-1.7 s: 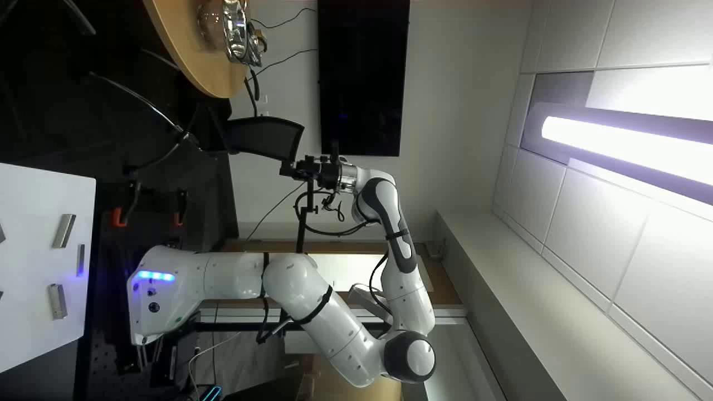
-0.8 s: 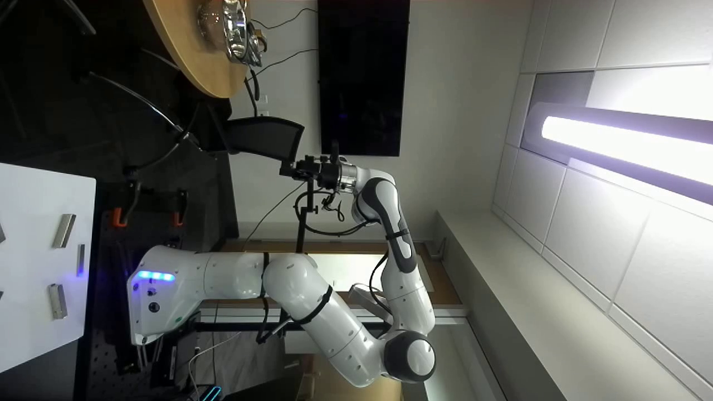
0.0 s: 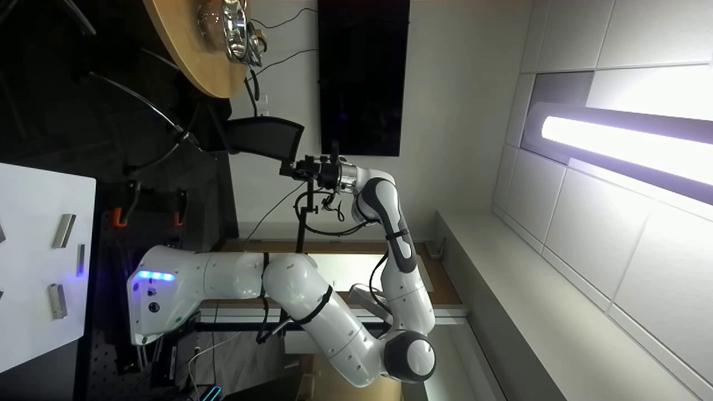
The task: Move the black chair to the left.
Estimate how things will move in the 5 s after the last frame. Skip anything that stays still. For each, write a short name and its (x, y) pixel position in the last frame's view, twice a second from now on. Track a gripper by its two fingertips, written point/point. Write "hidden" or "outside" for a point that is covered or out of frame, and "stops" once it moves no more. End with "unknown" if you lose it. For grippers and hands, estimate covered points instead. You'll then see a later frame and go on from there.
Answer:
gripper: (280, 170)/(282, 164) (283, 167)/(284, 161) (299, 148)/(299, 142) (311, 122)/(311, 116) (311, 92)/(310, 87) (311, 93)/(309, 88) (311, 83)/(309, 77) (314, 41)/(309, 35) (303, 2)/outside outside outside

